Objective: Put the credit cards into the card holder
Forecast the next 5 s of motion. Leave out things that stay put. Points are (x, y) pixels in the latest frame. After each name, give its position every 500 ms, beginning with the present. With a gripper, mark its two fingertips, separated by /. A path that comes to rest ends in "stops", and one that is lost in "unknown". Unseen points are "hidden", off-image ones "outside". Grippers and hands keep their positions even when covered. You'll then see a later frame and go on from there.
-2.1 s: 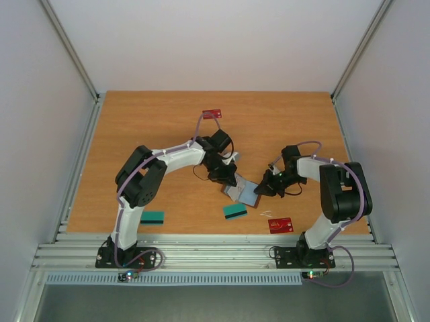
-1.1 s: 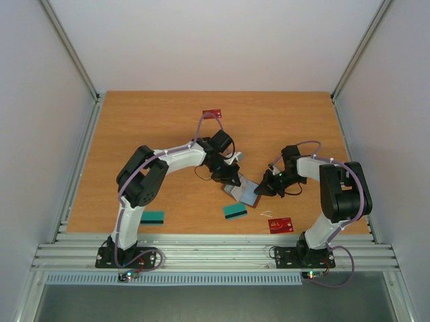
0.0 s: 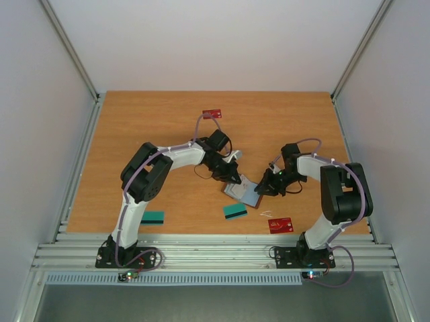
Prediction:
white patterned card: (240, 188) (241, 188) (241, 187) (243, 187) (245, 189) (246, 189) (248, 190) (248, 191) (246, 190) stops
robot's left gripper: (241, 184)/(241, 184) (242, 184)/(242, 184) (242, 184)/(242, 184) (244, 184)/(244, 184) (245, 186)/(245, 186) (246, 186)/(246, 186) (248, 187)/(248, 187) (249, 188)/(249, 188) (246, 189)/(249, 188) (238, 189)/(249, 189) (235, 185)/(245, 185)
robot's right gripper: (255, 191)/(258, 192) (259, 191)/(262, 192) (260, 202)/(261, 202) (258, 202)/(259, 202) (258, 202)/(258, 202) (258, 202)/(258, 202) (258, 202)/(259, 202) (258, 201)/(258, 202) (256, 199)/(256, 199) (254, 196)/(255, 196) (255, 195)/(255, 195)

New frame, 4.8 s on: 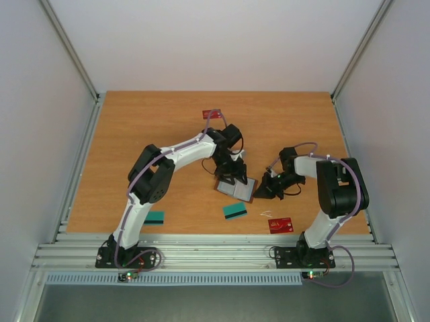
robot's left gripper: (237, 185)/(248, 184) (238, 184)/(239, 184) (238, 186)/(238, 186) stops
robot's right gripper: (254, 195)/(255, 196) (256, 190)/(258, 191) (256, 183)/(258, 183) (251, 180)/(254, 182) (246, 183)/(250, 185) (246, 185)/(250, 187) (246, 187)/(251, 189) (247, 188)/(251, 190) (246, 188)/(250, 190) stops

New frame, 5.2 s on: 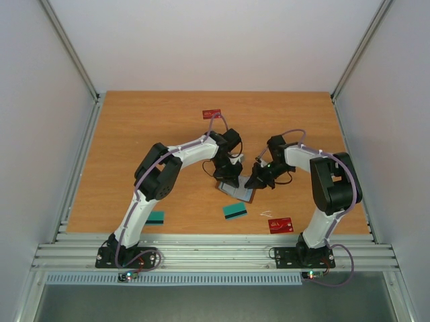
white patterned card: (245, 189) (248, 188) (246, 185) (236, 185) (231, 184) stops
teal card with black stripe: (234, 211) (234, 211) (234, 211) (234, 211) (234, 211) (234, 211) (234, 211) (234, 211) (235, 214) (236, 220) (236, 225)
robot's left gripper: (239, 188)/(239, 188) (230, 175)/(237, 174) (219, 175)/(222, 175) (219, 182)/(222, 181) (212, 176)/(220, 175) (183, 193)/(194, 191) (199, 210)/(208, 210) (220, 203)/(228, 203) (229, 210)/(236, 211) (232, 225)/(238, 225) (227, 225)/(234, 226)
robot's right gripper: (245, 187)/(246, 187) (249, 186)/(249, 186) (243, 183)/(247, 183) (229, 177)/(237, 178) (223, 172)/(231, 174) (235, 184)/(246, 184) (242, 205)/(252, 205) (239, 206)/(247, 205) (236, 210)/(243, 210) (236, 215)/(242, 215) (238, 209)/(245, 208)

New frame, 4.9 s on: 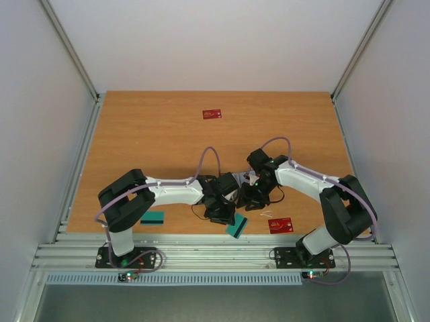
teal card with black stripe: (236, 225) (236, 225) (236, 225) (237, 226) (237, 227) (238, 227) (241, 227) (241, 225) (242, 219) (243, 211) (240, 185)
robot's left gripper: (228, 225)/(235, 226) (228, 215)/(234, 216) (228, 221)/(234, 222) (230, 224)/(235, 225) (232, 227)/(237, 227) (233, 228)/(237, 228) (234, 230)/(238, 231) (234, 230)/(238, 231) (233, 227)/(237, 227) (226, 206)/(232, 208) (211, 163)/(220, 163)
robot's right gripper: (237, 209)/(244, 208) (245, 225)/(254, 226) (240, 227)/(249, 230) (235, 234)/(244, 236) (233, 234)/(241, 236) (235, 235)/(241, 236) (238, 234)/(245, 235) (241, 233)/(244, 233) (240, 228)/(240, 228) (243, 219)/(243, 219) (248, 180)/(248, 180)

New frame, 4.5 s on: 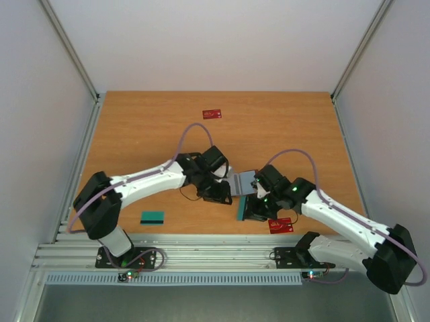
teal card with black stripe: (244, 209) (240, 183) (236, 158) (233, 150) (232, 162) (230, 174) (230, 180) (231, 181) stops
robot's left gripper: (225, 203)/(232, 204) (212, 161)/(221, 161) (225, 150)/(227, 150) (226, 144)/(227, 144) (227, 145)/(227, 145) (231, 171)/(231, 171) (233, 175)/(233, 175) (232, 179)/(232, 179) (233, 180)/(233, 180) stops
robot's right gripper: (244, 217)/(244, 217) (247, 177)/(247, 177) (240, 161)/(240, 161) (238, 160)/(238, 160) (240, 153)/(243, 150) (247, 169)/(251, 170) (245, 179)/(246, 179) (249, 181)/(250, 182) stops

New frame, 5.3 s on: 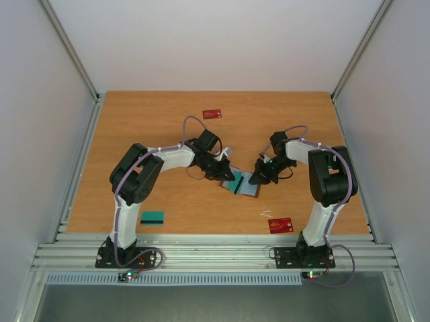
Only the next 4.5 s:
teal card with black stripe: (235, 182) (237, 182) (239, 180) (239, 179) (240, 179) (241, 178) (242, 179) (245, 180) (245, 184) (241, 184)
robot's left gripper: (236, 180)/(236, 180) (237, 180)/(237, 180) (240, 177)/(240, 177) (240, 177)/(240, 177) (241, 177)/(241, 177) (242, 177)/(242, 177) (243, 177)/(243, 177) (245, 178)/(245, 178) (244, 183)/(248, 183) (238, 182)/(247, 183)
robot's right gripper: (250, 182)/(251, 183) (250, 182)/(252, 183) (254, 182)/(257, 183) (260, 193)/(261, 194) (258, 194)/(259, 195) (257, 195)/(257, 195) (256, 195)/(257, 195) (256, 195)/(257, 195) (256, 190)/(257, 190) (255, 188)/(255, 188)

